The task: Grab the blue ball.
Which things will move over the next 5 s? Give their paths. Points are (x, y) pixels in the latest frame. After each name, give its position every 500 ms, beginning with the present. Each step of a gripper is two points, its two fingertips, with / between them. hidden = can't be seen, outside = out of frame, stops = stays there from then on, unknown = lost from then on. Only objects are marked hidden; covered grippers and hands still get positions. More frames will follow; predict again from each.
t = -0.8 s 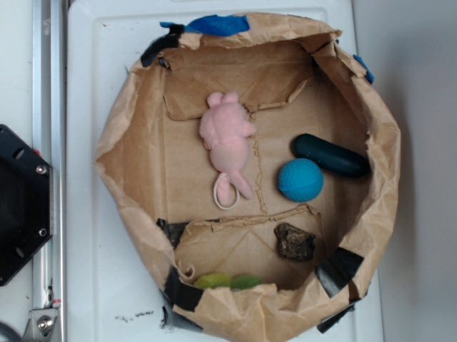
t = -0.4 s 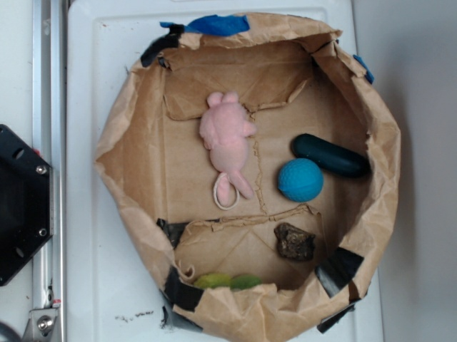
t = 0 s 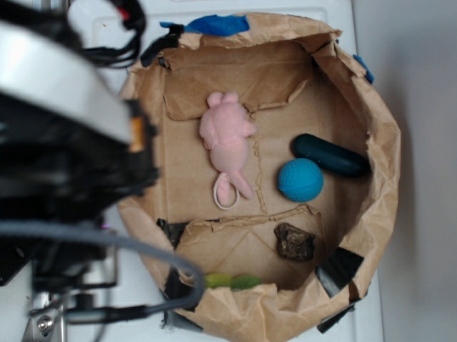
dark green toy cucumber: (331, 155) (331, 155) (331, 155) (331, 155) (331, 155) (331, 160) (331, 164) stops
robot's right gripper: (111, 141)/(109, 249) (200, 115)/(224, 211) (247, 127)/(285, 206) (256, 127)/(294, 200) (255, 126)/(293, 200) (280, 125)/(317, 191) (295, 139)/(325, 200) (279, 157)/(306, 216) (279, 159)/(312, 214) (276, 156)/(310, 210) (278, 170)/(301, 208)

